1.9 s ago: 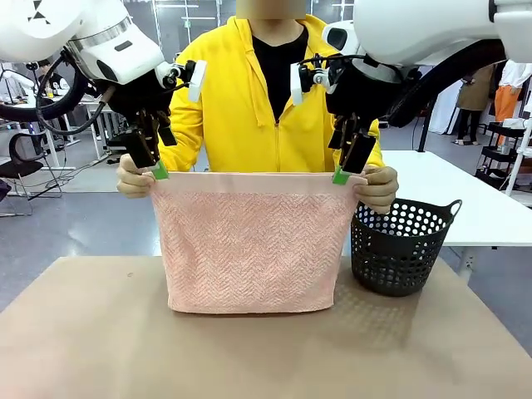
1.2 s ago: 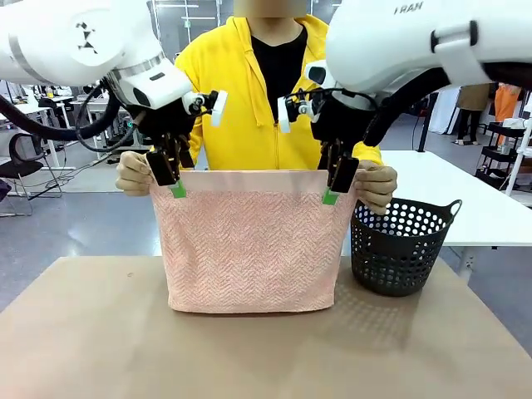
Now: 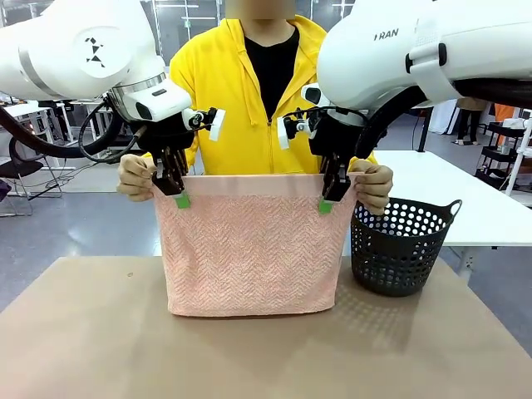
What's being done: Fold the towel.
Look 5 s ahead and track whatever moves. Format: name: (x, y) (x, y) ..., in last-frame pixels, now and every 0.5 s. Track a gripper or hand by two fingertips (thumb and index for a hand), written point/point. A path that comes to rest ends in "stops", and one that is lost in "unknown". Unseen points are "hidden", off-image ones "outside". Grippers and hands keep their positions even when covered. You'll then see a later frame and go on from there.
pink towel: (252, 243) (251, 244) (251, 245) (252, 245) (253, 237) (252, 224) (251, 210) (250, 221) (252, 234) (254, 229) (254, 229)
hand on the left: (158, 172)/(154, 177) (156, 174)/(150, 180) (170, 254)/(185, 277) (175, 278)/(170, 295) (188, 262)/(185, 275) (175, 213)/(172, 223) (163, 164)/(158, 171) (153, 167)/(142, 174) (150, 178)/(127, 203) (152, 179)/(152, 199) (154, 177)/(155, 197)
hand on the right: (351, 170)/(356, 179) (349, 170)/(355, 180) (337, 251)/(328, 269) (336, 277)/(339, 292) (322, 260)/(324, 275) (325, 210)/(328, 222) (328, 160)/(333, 169) (343, 167)/(351, 179) (351, 177)/(368, 215) (347, 172)/(352, 193) (346, 172)/(347, 192)

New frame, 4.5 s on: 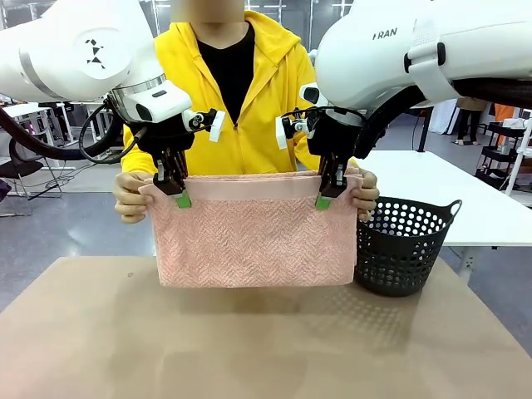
pink towel: (254, 229) (254, 229) (255, 226) (255, 224) (250, 220) (239, 214) (238, 237) (238, 277) (232, 284) (260, 279) (269, 282)
hand on the left: (152, 179)/(152, 199) (154, 177)/(155, 197) (157, 174)/(157, 195) (158, 174)/(160, 193) (155, 170)/(159, 192) (140, 177)/(150, 195) (159, 224)/(155, 236) (184, 271)/(161, 273) (181, 279)/(156, 279) (265, 254)/(251, 266) (297, 266)/(289, 278)
hand on the right: (347, 172)/(352, 193) (346, 172)/(347, 192) (346, 170)/(349, 190) (348, 171)/(348, 186) (345, 168)/(343, 182) (329, 168)/(323, 181) (309, 210)/(312, 226) (297, 262)/(314, 268) (293, 276)/(307, 278) (295, 278)/(306, 279) (295, 259)/(305, 276)
robot's left gripper: (188, 205)/(188, 204) (188, 205)/(188, 204) (184, 211)/(190, 194) (181, 200)/(187, 180) (164, 166)/(165, 140) (95, 140)/(65, 124) (90, 141)/(53, 127) stops
robot's right gripper: (320, 206)/(321, 207) (320, 206)/(321, 207) (320, 199)/(322, 212) (322, 185)/(325, 203) (345, 149)/(346, 177) (436, 123)/(406, 137) (437, 117)/(400, 128) stops

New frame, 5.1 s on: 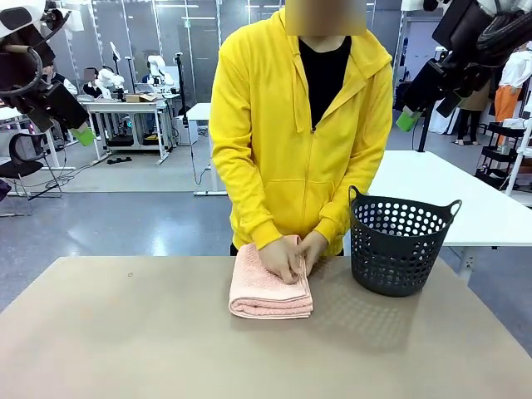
pink towel: (270, 283) (269, 298) (262, 316) (256, 332) stops
black perforated basket: (398, 244) (398, 244) (398, 244) (398, 244) (398, 244) (396, 233) (397, 183) (425, 158) (410, 162) (425, 160) (430, 159)
hand on the left: (300, 270)/(293, 282) (230, 240)/(223, 243) (195, 243)/(189, 246) (180, 253)/(173, 258) (202, 258)/(193, 265) (224, 255)/(217, 262) (286, 244)/(280, 248) (325, 245)/(318, 250) (354, 245)/(347, 251) (356, 225)/(347, 233) (354, 218)/(346, 226)
hand on the right: (295, 254)/(305, 275) (293, 278)/(307, 288) (292, 288)/(305, 303) (298, 285)/(306, 304) (335, 236)/(335, 244) (372, 187)/(386, 186) (371, 155)/(380, 162) (386, 142)/(393, 157) (384, 145)/(386, 162) (404, 141)/(401, 160) (412, 140)/(404, 160)
robot's left gripper: (89, 142)/(52, 128) (89, 142)/(52, 128) (89, 142)/(52, 128) (89, 142)/(52, 128) (89, 142)/(52, 128) (91, 146)/(55, 135) (122, 211)/(89, 207) (154, 252)/(122, 254) (190, 281)/(162, 290) (212, 299)/(188, 313) (223, 316)/(200, 333)

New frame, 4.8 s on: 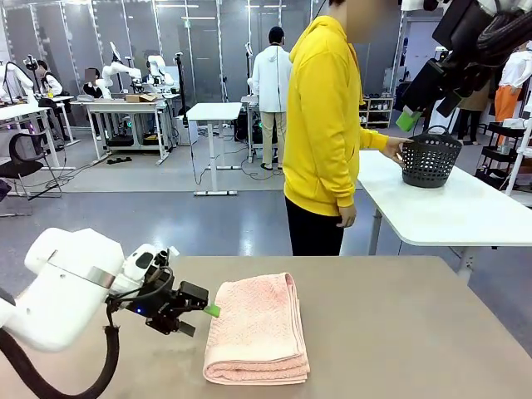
pink towel: (256, 332) (256, 332) (259, 331) (259, 330) (224, 316) (153, 311) (82, 319) (61, 325) (55, 327) stops
hand on the left: (353, 219)/(346, 227) (354, 216)/(347, 223) (361, 213)/(354, 221) (360, 212)/(354, 219) (351, 215)/(345, 222) (324, 226)/(316, 233) (293, 238)/(284, 244) (296, 225)/(288, 231) (305, 212)/(299, 219) (311, 214)/(305, 221) (315, 216)/(309, 223)
hand on the right: (412, 140)/(404, 160) outside outside outside outside (325, 203)/(323, 209) (309, 201)/(310, 208) outside outside outside outside
robot's left gripper: (218, 312)/(195, 328) (231, 318)/(211, 335) (236, 319)/(223, 331) (233, 323)/(229, 326) (218, 304)/(216, 307) (133, 288)/(131, 290) (54, 303)/(52, 305) (24, 319)/(12, 324) (21, 311)/(3, 318) (13, 311)/outside (13, 311)/outside

